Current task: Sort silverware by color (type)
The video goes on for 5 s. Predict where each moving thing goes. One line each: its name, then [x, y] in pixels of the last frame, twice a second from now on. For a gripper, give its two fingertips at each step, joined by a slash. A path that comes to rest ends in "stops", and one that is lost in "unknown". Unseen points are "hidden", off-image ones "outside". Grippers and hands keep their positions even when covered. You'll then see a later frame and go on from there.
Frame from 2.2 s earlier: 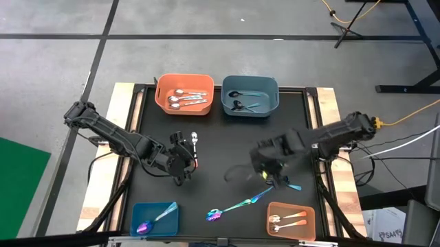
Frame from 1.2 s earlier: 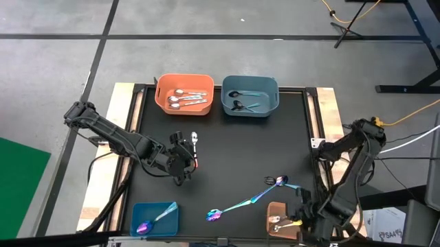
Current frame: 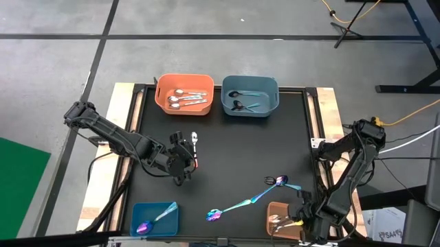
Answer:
robot's right gripper: [294, 219]/[294, 219] [294, 221]/[294, 217] [294, 222]/[294, 217] [296, 216]/[295, 211] [289, 188]/[287, 184] [278, 186]/[276, 182] [273, 194]/[270, 190] [270, 190]/[267, 187] stops

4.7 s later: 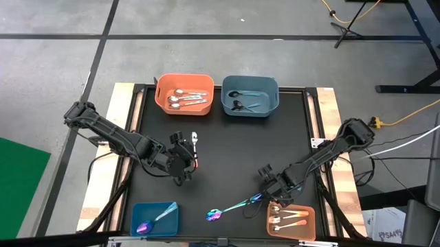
iridescent spoon with blue handle: [269, 189] [269, 189] [268, 189] [268, 188] [265, 187] [262, 186] [267, 176] [269, 145] [263, 145] [253, 154] [243, 160]
robot's left gripper: [197, 154]/[198, 157] [197, 154]/[198, 158] [197, 154]/[198, 158] [197, 154]/[198, 158] [197, 154]/[198, 158] [197, 154]/[198, 158] [197, 154]/[198, 157] [197, 154]/[198, 157] [198, 154]/[199, 157] [214, 154]/[215, 158] [224, 159]/[224, 164]
robot's right gripper: [269, 191]/[267, 188] [268, 190]/[267, 188] [268, 189]/[268, 188] [268, 188]/[268, 188] [265, 189]/[265, 189] [262, 185]/[262, 185] [268, 173]/[268, 173] [271, 145]/[271, 145] [261, 147]/[261, 147] [252, 156]/[252, 156] [240, 163]/[240, 163]

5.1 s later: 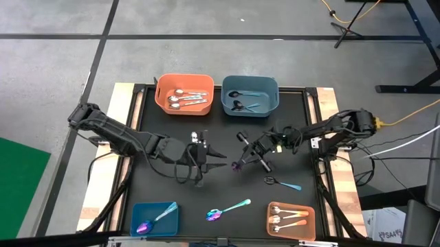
iridescent spoon with blue handle: [241, 161] [239, 162] [238, 163] [238, 163] [237, 163] [237, 163] [235, 164] [222, 175] [189, 201] [163, 214] [156, 220]
robot's left gripper: [227, 159]/[226, 165] [234, 159]/[233, 166] [236, 157]/[234, 165] [240, 162]/[238, 169] [239, 164]/[239, 166] [239, 165]/[239, 166] [239, 165]/[239, 165] [232, 169]/[232, 169] [201, 199]/[201, 199] [178, 208]/[178, 208] [169, 213]/[169, 213]
robot's right gripper: [239, 165]/[239, 165] [235, 167]/[235, 167] [234, 166]/[234, 166] [234, 166]/[233, 166] [233, 166]/[233, 166] [233, 167]/[233, 167] [234, 168]/[230, 164] [242, 169]/[236, 164] [239, 165]/[234, 161] stops

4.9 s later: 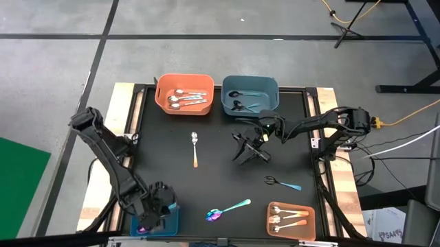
robot's left gripper: [170, 213]/[170, 213] [168, 215]/[168, 215] [167, 213]/[167, 214] [167, 211]/[167, 214] [167, 211]/[167, 215] [166, 213]/[167, 217] [180, 200]/[181, 204] [200, 175]/[202, 178] [215, 153]/[217, 156] [210, 134]/[213, 137] [199, 132]/[201, 134]
robot's right gripper: [239, 165]/[234, 161] [238, 164]/[232, 159] [237, 164]/[232, 159] [237, 164]/[232, 159] [237, 164]/[232, 159] [237, 164]/[232, 159] [237, 164]/[232, 159] [240, 161]/[235, 156] [246, 147]/[241, 142] [250, 143]/[247, 138] [253, 144]/[251, 138]

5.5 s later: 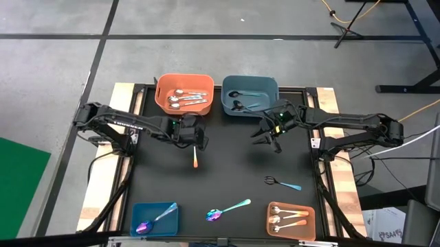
silver spoon with orange handle: [195, 149] [195, 149] [195, 149] [195, 149] [195, 149] [195, 150] [196, 150] [215, 152] [238, 137] [244, 127] [244, 126]
robot's left gripper: [195, 135]/[198, 136] [195, 146]/[198, 147] [193, 150]/[197, 151] [194, 149]/[197, 150] [194, 149]/[197, 150] [196, 150]/[197, 150] [197, 150]/[197, 150] [215, 152]/[215, 152] [240, 138]/[240, 139] [246, 125]/[246, 125] [246, 125]/[246, 125]
robot's right gripper: [253, 144]/[251, 138] [252, 144]/[251, 138] [253, 144]/[251, 138] [253, 144]/[251, 138] [253, 144]/[251, 138] [253, 144]/[251, 138] [255, 145]/[253, 140] [255, 145]/[253, 140] [257, 145]/[257, 140] [247, 141]/[246, 136] [242, 137]/[243, 131]

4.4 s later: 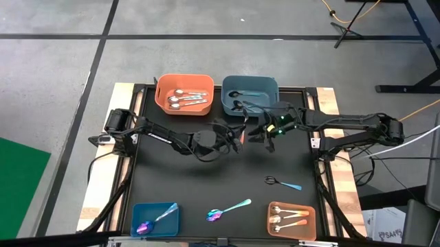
robot's left gripper: [245, 126]/[246, 126] [246, 125]/[246, 126] [246, 125]/[246, 125] [247, 125]/[247, 125] [246, 126]/[246, 126] [246, 127]/[247, 127] [246, 127]/[246, 127] [246, 127]/[246, 127] [246, 127]/[248, 129] [246, 129]/[248, 131] [246, 133]/[248, 136]
robot's right gripper: [249, 141]/[249, 136] [243, 140]/[243, 135] [241, 133]/[242, 127] [237, 134]/[238, 129] [236, 133]/[236, 133] [237, 134]/[237, 134] [237, 135]/[237, 135] [238, 137]/[238, 137] [245, 136]/[245, 136] [246, 137]/[246, 137] [249, 139]/[249, 139]

